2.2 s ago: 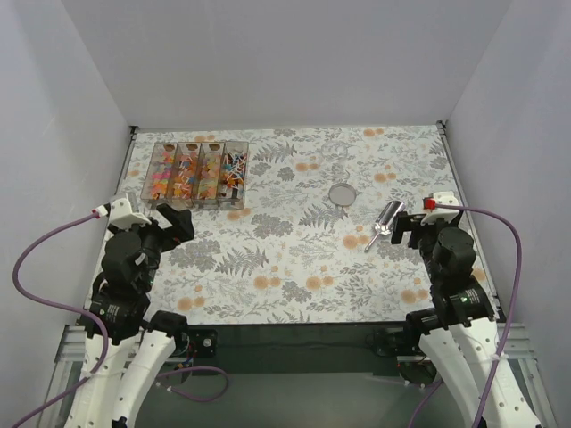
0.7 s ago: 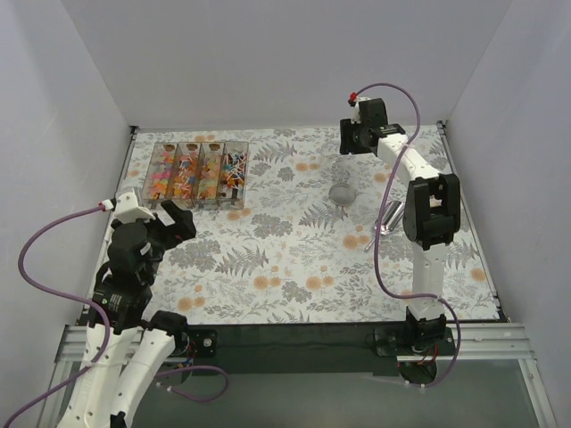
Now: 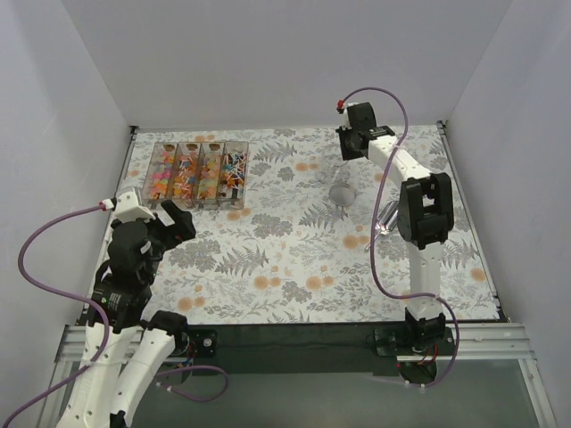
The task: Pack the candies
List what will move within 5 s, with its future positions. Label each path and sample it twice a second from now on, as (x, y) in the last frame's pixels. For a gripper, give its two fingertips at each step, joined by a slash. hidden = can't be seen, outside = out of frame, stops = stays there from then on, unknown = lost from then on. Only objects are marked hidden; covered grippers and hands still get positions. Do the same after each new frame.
clear compartment candy box: (196, 175) (196, 175) (196, 175) (196, 175) (196, 175) (196, 175) (197, 175) (209, 183) (231, 202) (238, 212) (237, 214)
clear round jar: (334, 166) (322, 192) (317, 216) (312, 240) stops
robot's left gripper: (156, 223)/(189, 211) (154, 224)/(186, 212) (153, 224)/(185, 212) (155, 220)/(187, 207) (186, 211)/(215, 199) (211, 194)/(230, 189) (218, 185)/(227, 183) (228, 187)/(229, 187) (256, 221)/(258, 222) (255, 230)/(259, 231) (238, 201)/(262, 205)
robot's right gripper: (345, 156)/(345, 156) (321, 211)/(321, 211) (325, 231)/(325, 231) (323, 226)/(330, 224) (330, 224)/(348, 217) (341, 237)/(358, 229) (344, 241)/(361, 233) (342, 244)/(359, 235) (344, 242)/(361, 234) (351, 236)/(368, 229) (397, 206)/(414, 210)

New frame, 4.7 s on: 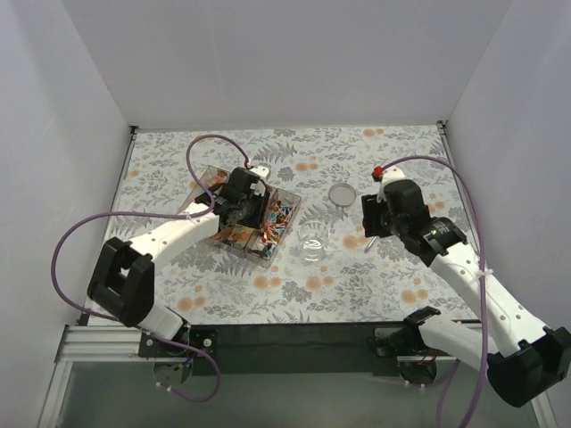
metal scoop: (385, 222) (385, 222) (385, 222) (385, 222) (385, 219) (382, 220) (375, 234) (372, 241) (371, 244) (370, 248) (368, 251)
robot's left gripper: (253, 218)/(262, 221) (225, 210)/(253, 214) (219, 225)/(247, 228) (226, 225)/(252, 228) (235, 218)/(262, 221) (285, 220)/(311, 231) (337, 242)/(356, 259) (348, 253)/(359, 263) (352, 263)/(355, 265) (350, 265)/(353, 267) (347, 267)/(349, 269)
robot's right gripper: (364, 222)/(382, 218) (406, 205)/(421, 211) (398, 207)/(410, 212) (396, 209)/(403, 212) (399, 211)/(399, 211) (401, 209)/(401, 209) (391, 227)/(391, 227) (388, 234)/(388, 234) (387, 235)/(387, 235) (386, 238)/(386, 238) (382, 244)/(382, 244)

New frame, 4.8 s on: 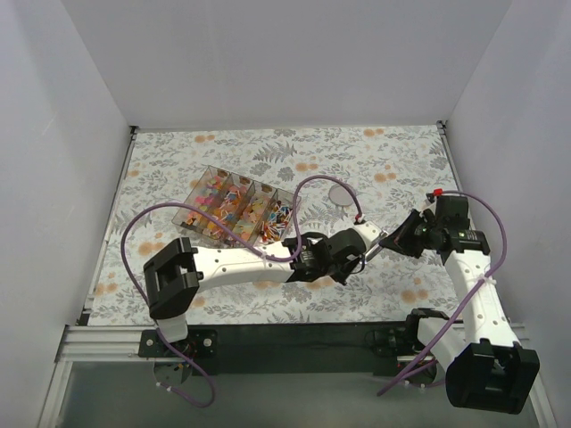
metal scoop: (367, 251) (369, 251) (369, 251) (369, 250) (368, 250) (364, 253) (357, 252) (346, 240) (334, 228) (291, 222) (270, 234)
robot's left gripper: (347, 266)/(350, 269) (344, 261)/(354, 270) (344, 261)/(356, 272) (347, 267)/(353, 274) (348, 267)/(351, 270) (344, 266)/(347, 269) (342, 270)/(345, 273) (343, 272)/(346, 275) (333, 254)/(336, 257) (275, 223)/(278, 225) (255, 243)/(259, 244)
robot's right gripper: (382, 243)/(382, 243) (385, 244)/(385, 244) (386, 244)/(386, 244) (385, 243)/(385, 243) (385, 243)/(385, 243) (381, 246)/(381, 246) (378, 252)/(379, 253) (379, 254)/(383, 257) (379, 224)/(394, 230) (370, 219)/(389, 223) (341, 219)/(360, 219)

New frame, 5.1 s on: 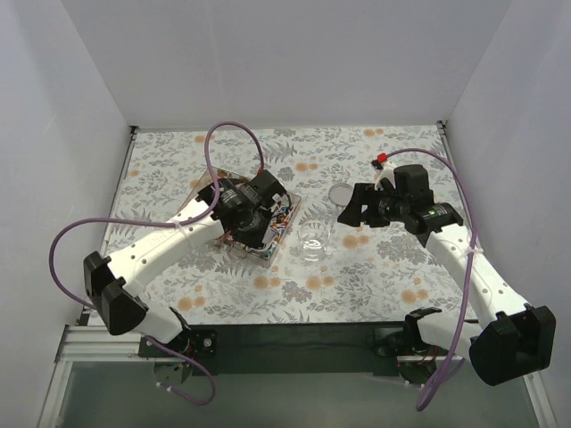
robot's left gripper: (252, 244)/(256, 246) (253, 245)/(257, 246) (255, 245)/(259, 247) (256, 249)/(259, 250) (256, 249)/(260, 250) (257, 248)/(260, 249) (260, 246)/(263, 247) (262, 244)/(265, 246) (266, 240)/(269, 241) stops
robot's right gripper: (339, 218)/(357, 217) (338, 219)/(356, 218) (337, 219)/(355, 218) (335, 220)/(352, 218) (314, 191)/(327, 187) (289, 194)/(297, 191) (290, 196)/(291, 196) stops

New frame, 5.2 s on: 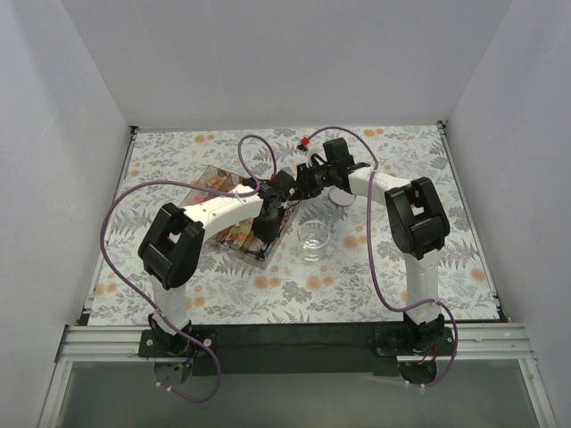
metal scoop: (271, 231) (274, 225) (273, 225) (277, 225) (286, 228) (295, 232) (301, 234) hidden hidden hidden hidden
robot's right gripper: (288, 198)/(289, 197) (288, 199)/(291, 197) (292, 199)/(299, 195) (315, 209)/(330, 203) (335, 230)/(352, 223) (340, 232)/(358, 227) (340, 234)/(358, 229) (338, 236)/(355, 230) (338, 242)/(354, 237) (335, 244)/(351, 239) (335, 243)/(350, 240)

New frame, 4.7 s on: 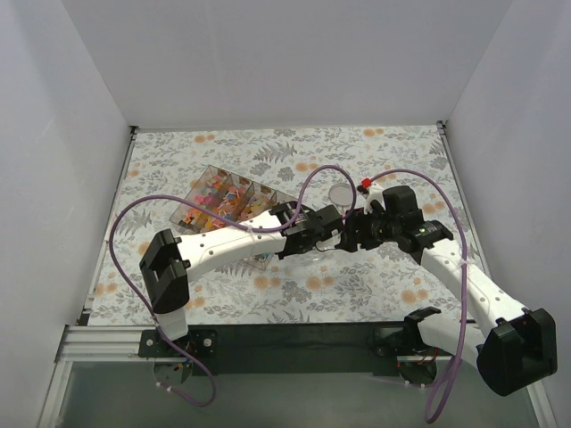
robot's right gripper: (335, 244)/(350, 239) (335, 246)/(350, 243) (335, 246)/(350, 244) (335, 247)/(350, 244) (334, 248)/(349, 245) (334, 250)/(348, 248) (334, 251)/(348, 249) (334, 252)/(348, 250) stops

